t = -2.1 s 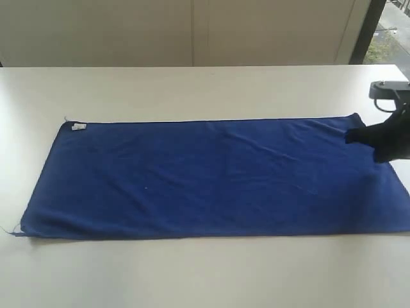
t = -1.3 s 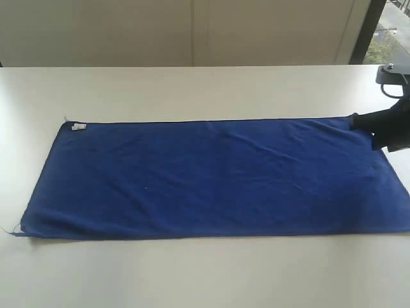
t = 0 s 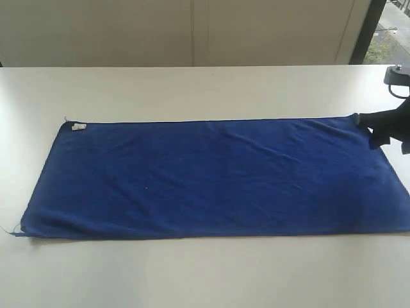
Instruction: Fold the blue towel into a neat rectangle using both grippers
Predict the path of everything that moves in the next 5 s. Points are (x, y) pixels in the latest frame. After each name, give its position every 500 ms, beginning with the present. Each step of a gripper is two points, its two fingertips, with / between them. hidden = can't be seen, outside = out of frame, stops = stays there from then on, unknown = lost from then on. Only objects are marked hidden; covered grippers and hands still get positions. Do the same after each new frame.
blue towel: (215, 178) (215, 178) (232, 179) (245, 177) (233, 175) (198, 178) (179, 180) (171, 179) (176, 171) (176, 167) (160, 178)
robot's right gripper: (371, 147)/(403, 152) (365, 167)/(396, 169) (380, 166)/(382, 166) outside (367, 85)/(368, 85) (216, 91)/(217, 91) (125, 138)/(126, 138) (124, 143)/(125, 143) (228, 41)/(229, 40) (184, 26)/(185, 25) (100, 141)/(101, 141)

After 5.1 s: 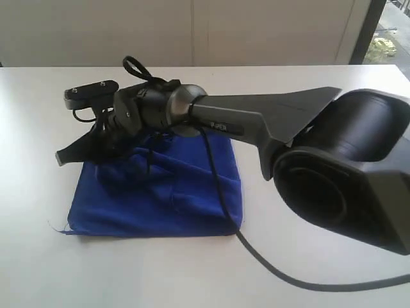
blue towel: (157, 180) (157, 180) (157, 180) (158, 180) (195, 177) (197, 179) (210, 185) (223, 191) stops
robot's left gripper: outside outside outside outside outside outside outside outside outside (64, 165)/(66, 164) (140, 167)/(142, 167)
robot's right gripper: (90, 154)/(98, 151) (84, 135)/(112, 127) (201, 113)/(202, 113) (208, 138)/(208, 138) (252, 151)/(252, 151) (271, 162)/(272, 162) (253, 144)/(253, 143) (280, 176)/(280, 176) (281, 129)/(281, 128) (285, 152)/(285, 152) (283, 170)/(283, 170)

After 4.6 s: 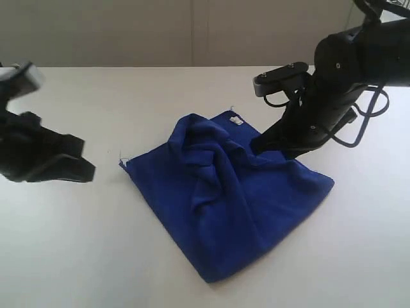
blue towel: (225, 193) (225, 193) (227, 191) (233, 185) stops
robot's left gripper: (88, 174)/(90, 174) (147, 163)/(149, 162) (153, 171)/(155, 171) (154, 152)/(156, 152) (159, 141)/(160, 141) (164, 123)/(166, 123) (157, 165)/(159, 165) (160, 160)/(162, 160) (161, 160)/(163, 160) stops
robot's right gripper: (285, 155)/(285, 155) (283, 174)/(283, 174) (290, 185)/(290, 185) (297, 202)/(297, 202) (289, 196)/(289, 196) (285, 153)/(285, 153) (259, 127)/(264, 128) (244, 135)/(253, 136) (238, 143)/(250, 143) (242, 149)/(254, 147) (252, 117)/(253, 117)

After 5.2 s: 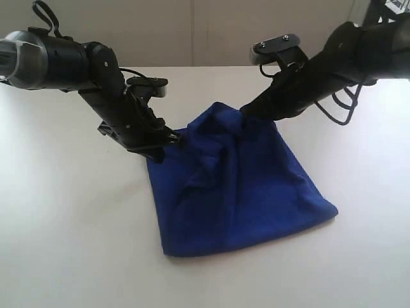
robot's left gripper: (161, 159)/(163, 159) (161, 159)/(163, 159) (162, 159)/(164, 159) (162, 159)/(164, 159) (163, 159)/(165, 159) (163, 159)/(165, 159) (163, 158)/(165, 158) (193, 163)/(195, 163) (197, 151)/(216, 143) (197, 153)/(217, 144) (202, 157)/(222, 147)
robot's right gripper: (259, 114)/(260, 114) (258, 128)/(273, 125) (249, 131)/(265, 134) (245, 126)/(259, 135) (251, 128)/(264, 138) (248, 130)/(260, 142) (257, 128)/(258, 129) (260, 115)/(261, 115) (260, 116)/(260, 116) (260, 116)/(260, 116) (260, 120)/(261, 120)

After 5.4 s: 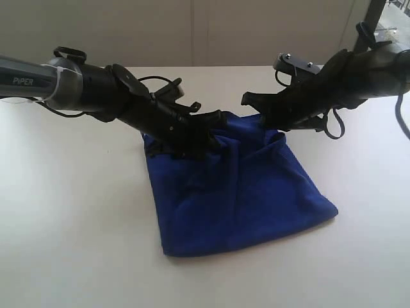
blue towel: (233, 185) (233, 185) (233, 185) (234, 184) (240, 175) (250, 170) (277, 181) (263, 187) (238, 180) (237, 187) (237, 191)
robot's left gripper: (204, 159)/(224, 149) (206, 154)/(225, 142) (206, 146)/(219, 138) (213, 140)/(215, 139) (164, 117)/(167, 117) (128, 150)/(131, 151) (142, 192)/(145, 194) (133, 150)/(136, 151) (135, 116)/(138, 117) (145, 129)/(147, 129) (148, 131)/(151, 131)
robot's right gripper: (260, 124)/(260, 125) (260, 124)/(260, 125) (260, 124)/(260, 125) (262, 117)/(263, 117) (293, 81)/(293, 81) (341, 89)/(342, 89) (403, 98)/(404, 97) (339, 90)/(340, 90) (302, 90)/(303, 89) (276, 103)/(277, 103) (266, 113)/(267, 113)

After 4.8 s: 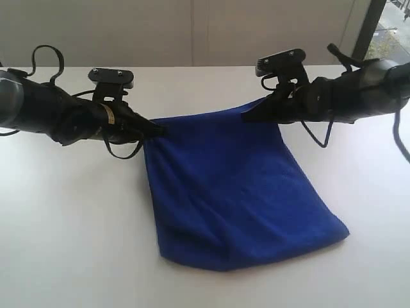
blue towel: (236, 191) (237, 191) (238, 191) (237, 194) (236, 195) (236, 194) (235, 193) (233, 193) (231, 190) (230, 187) (229, 185)
robot's left gripper: (144, 131)/(147, 131) (147, 137)/(152, 137) (130, 113)/(161, 114) (119, 123)/(124, 123) (155, 144)/(157, 144) (162, 173)/(164, 174) (154, 163)/(157, 164) (150, 140)/(152, 141) (168, 168)/(170, 169) (165, 160)/(167, 161) (157, 155)/(159, 156)
robot's right gripper: (267, 109)/(268, 109) (265, 113)/(268, 112) (257, 101)/(276, 96) (267, 81)/(274, 79) (280, 135)/(281, 135) (294, 190)/(295, 190) (303, 218)/(303, 218) (293, 194)/(293, 194) (311, 206)/(311, 206) (309, 229)/(309, 229) (299, 227)/(300, 227)

